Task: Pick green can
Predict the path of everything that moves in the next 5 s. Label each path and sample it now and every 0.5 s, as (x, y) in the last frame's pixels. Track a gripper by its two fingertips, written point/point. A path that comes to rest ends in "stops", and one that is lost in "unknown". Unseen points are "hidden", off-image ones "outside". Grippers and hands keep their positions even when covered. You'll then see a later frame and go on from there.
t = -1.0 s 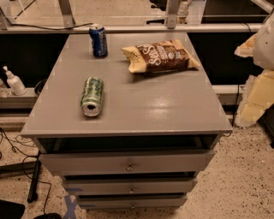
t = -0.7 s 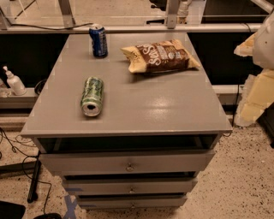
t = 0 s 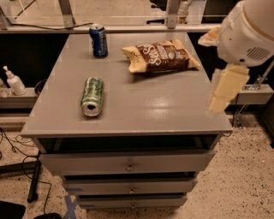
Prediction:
robot gripper: (198, 42)/(210, 115) (161, 36)/(183, 109) (138, 33)/(167, 103) (122, 33)/(156, 97) (106, 32)/(146, 91) (87, 50)/(135, 96) (74, 64)/(127, 100) (69, 75)/(118, 103) (77, 87)/(106, 103) (82, 87)/(106, 102) (86, 87)/(109, 102)

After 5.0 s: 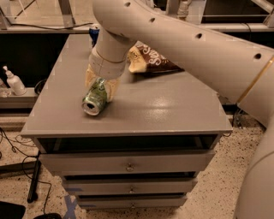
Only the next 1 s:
green soda can: (96, 96) (97, 90) (98, 74)
robot gripper: (86, 87)/(109, 102) (88, 82)/(109, 97) (91, 65)/(110, 84)

